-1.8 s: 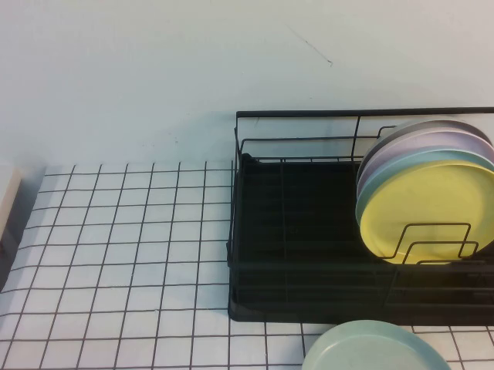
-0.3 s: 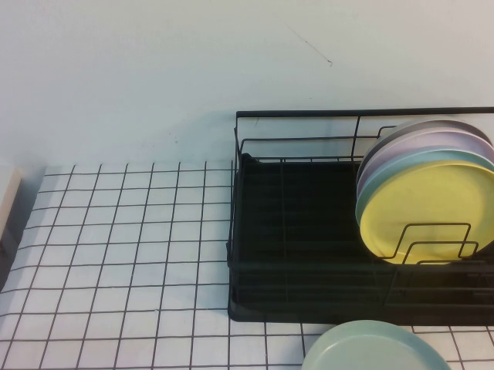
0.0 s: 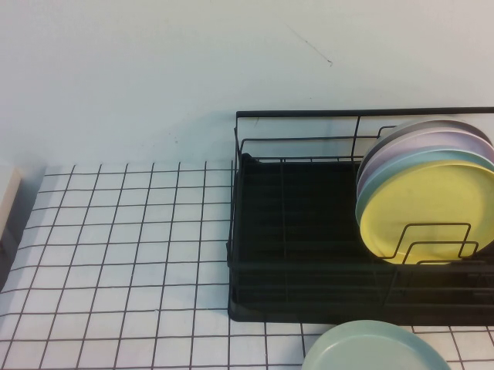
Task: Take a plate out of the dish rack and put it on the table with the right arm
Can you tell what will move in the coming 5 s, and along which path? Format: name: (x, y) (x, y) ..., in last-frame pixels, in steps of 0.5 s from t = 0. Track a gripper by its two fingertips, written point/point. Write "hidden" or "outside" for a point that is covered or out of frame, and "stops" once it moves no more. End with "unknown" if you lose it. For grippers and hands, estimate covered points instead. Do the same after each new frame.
yellow plate: (430, 213) (430, 213) (430, 213) (430, 213) (429, 213) (427, 211) (425, 209) (427, 209) (427, 209) (436, 192) (460, 177)
right gripper: outside outside outside (485, 200)/(492, 162) (475, 193)/(482, 156) (465, 185)/(472, 151) (468, 179)/(474, 143) (474, 182)/(479, 140) (466, 194)/(473, 158) (460, 198)/(471, 171) outside

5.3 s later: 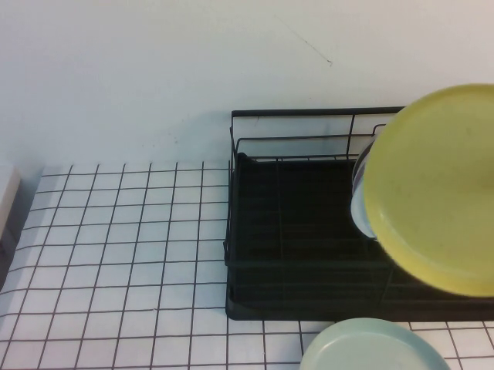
yellow plate: (477, 190) (404, 368) (398, 368) (390, 368) (377, 368) stops
right gripper: outside outside outside (474, 368)/(475, 359) (490, 368)/(486, 351) outside outside outside outside outside outside

